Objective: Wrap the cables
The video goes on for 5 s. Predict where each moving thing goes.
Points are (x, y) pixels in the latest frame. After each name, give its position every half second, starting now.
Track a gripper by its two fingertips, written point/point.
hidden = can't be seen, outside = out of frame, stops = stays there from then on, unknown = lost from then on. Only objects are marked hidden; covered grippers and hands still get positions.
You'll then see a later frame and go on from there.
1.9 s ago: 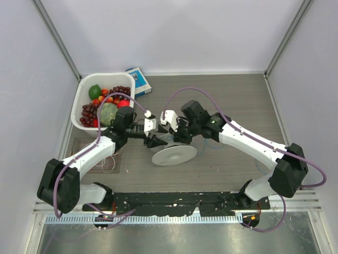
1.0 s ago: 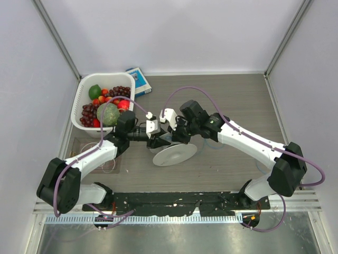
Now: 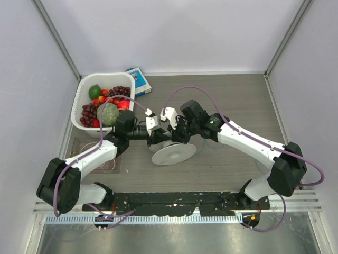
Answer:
robot's right gripper: (172, 140)/(172, 140) (172, 139)/(172, 139) (174, 139)/(176, 135) (179, 139)/(185, 124) (175, 143)/(178, 129) (174, 143)/(175, 134) (173, 140)/(173, 140) stops

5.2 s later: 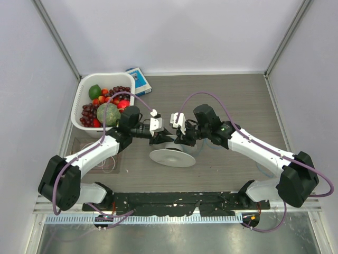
white spool: (174, 149) (174, 150) (170, 143) (169, 127) (171, 112) (172, 104) (168, 93) (164, 84) (161, 67) (160, 55) (159, 52)
thin blue cable: (221, 148) (221, 148) (222, 145) (222, 141) (219, 139) (217, 138) (214, 136) (214, 133) (211, 126) (203, 124) (202, 121)
robot's left gripper: (174, 138)/(174, 140) (174, 141)/(174, 141) (170, 135)/(170, 135) (164, 109)/(164, 109) (164, 94)/(164, 94) (165, 89)/(165, 89) (154, 76)/(154, 76) (149, 72)/(149, 72) (145, 50)/(145, 50) (143, 42)/(143, 42) (141, 39)/(142, 39)
robot's right gripper: (175, 141)/(175, 141) (175, 141)/(175, 141) (178, 138)/(183, 123) (202, 119)/(213, 104) (201, 136)/(209, 121) (197, 132)/(202, 120) (200, 128)/(200, 128) (196, 133)/(201, 124) (194, 128)/(203, 116) (195, 126)/(206, 116) (191, 122)/(197, 116)

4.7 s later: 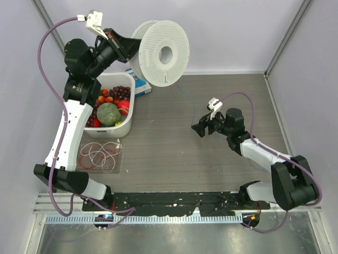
white spool: (160, 53) (158, 51) (156, 51) (172, 81) (173, 113) (172, 111) (171, 118) (168, 132) (171, 123) (172, 90) (168, 61)
thin blue cable: (202, 123) (202, 120) (202, 118) (209, 133) (212, 135) (207, 141) (200, 137) (199, 131) (205, 126) (204, 125) (198, 113)
robot's left gripper: (142, 40)/(143, 40) (141, 40)/(141, 40) (139, 41)/(139, 41) (161, 68)/(161, 68) (168, 100)/(168, 100) (166, 97)/(166, 97) (166, 104)/(166, 104) (163, 120)/(163, 120) (163, 109)/(164, 109) (158, 77)/(158, 77) (151, 48)/(151, 48)
robot's right gripper: (192, 126)/(202, 118) (188, 120)/(193, 114) (189, 119)/(190, 119) (190, 129)/(190, 128) (191, 108)/(191, 108) (184, 125)/(184, 125) (171, 117)/(171, 117) (184, 94)/(184, 94) (206, 94)/(206, 94) (197, 105)/(197, 105) (192, 109)/(197, 101)

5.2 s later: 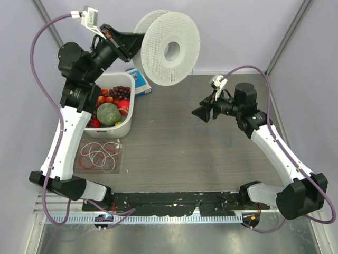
white spool: (166, 47) (162, 27) (157, 16) (152, 7) (154, 8) (156, 8) (155, 9) (159, 35) (167, 69) (174, 86) (175, 92)
thin blue cable: (195, 107) (183, 91) (175, 88) (167, 90) (178, 88) (179, 86) (178, 88) (179, 104) (182, 121) (187, 115) (186, 113)
robot's left gripper: (146, 34)/(146, 34) (141, 15)/(141, 15) outside outside outside outside outside (126, 16)/(126, 15) (165, 58)/(165, 58) (169, 85)/(169, 85) (168, 74)/(169, 74)
robot's right gripper: (193, 112)/(200, 103) (197, 120)/(205, 111) (194, 117)/(203, 107) (190, 119)/(198, 109) (181, 118)/(190, 108) (179, 109)/(189, 101) (178, 105)/(178, 105) (188, 124)/(188, 124) (188, 128)/(188, 128) (190, 107)/(190, 107) (187, 106)/(187, 106)

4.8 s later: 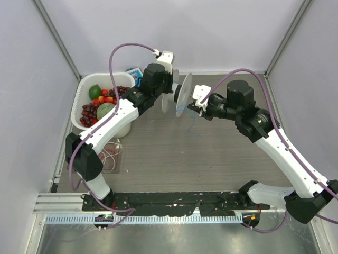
white spool: (177, 93) (170, 91) (165, 106) (166, 113) (162, 104) (162, 79) (158, 61) (158, 55) (171, 74) (175, 91) (178, 106)
thin blue cable: (188, 113) (182, 112) (186, 96) (202, 80) (210, 69) (211, 70) (209, 81) (188, 96) (178, 108) (182, 102) (190, 103)
robot's left gripper: (171, 80)/(172, 80) (162, 77)/(162, 77) (161, 96)/(161, 96) (166, 102)/(166, 102) (155, 92)/(155, 92) (147, 67)/(147, 67) (140, 52)/(140, 51) (141, 46)/(141, 46) (161, 63)/(161, 63) (170, 82)/(170, 82) (176, 92)/(177, 92)
robot's right gripper: (188, 106)/(188, 106) (182, 106)/(182, 106) (191, 82)/(191, 82) (214, 59)/(214, 59) (239, 57)/(239, 57) (238, 68)/(238, 68) (226, 88)/(226, 88) (194, 114)/(194, 114) (175, 117)/(175, 117) (183, 99)/(183, 99) (194, 86)/(194, 86)

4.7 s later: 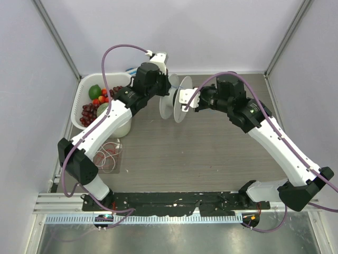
white spool: (176, 98) (181, 113) (184, 115) (185, 102) (182, 80) (183, 75) stops
thin blue cable: (185, 98) (194, 108) (199, 110) (199, 102) (194, 89) (194, 89) (195, 90) stops
robot's left gripper: (171, 85)/(171, 85) (180, 102)/(180, 102) (180, 104)/(180, 104) (175, 84)/(175, 84) (169, 62)/(169, 62) (168, 55)/(168, 55) (169, 56)/(169, 56) (169, 57)/(170, 57) (168, 59)/(168, 59) (168, 60)/(168, 60) (169, 62)/(169, 62)
robot's right gripper: (190, 91)/(190, 91) (195, 88)/(195, 88) (204, 96)/(204, 96) (209, 97)/(213, 88) (214, 99)/(221, 88) (214, 107)/(223, 96) (218, 111)/(224, 96) (219, 115)/(221, 101) (210, 111)/(211, 101) (206, 116)/(206, 106) (205, 109)/(205, 106)

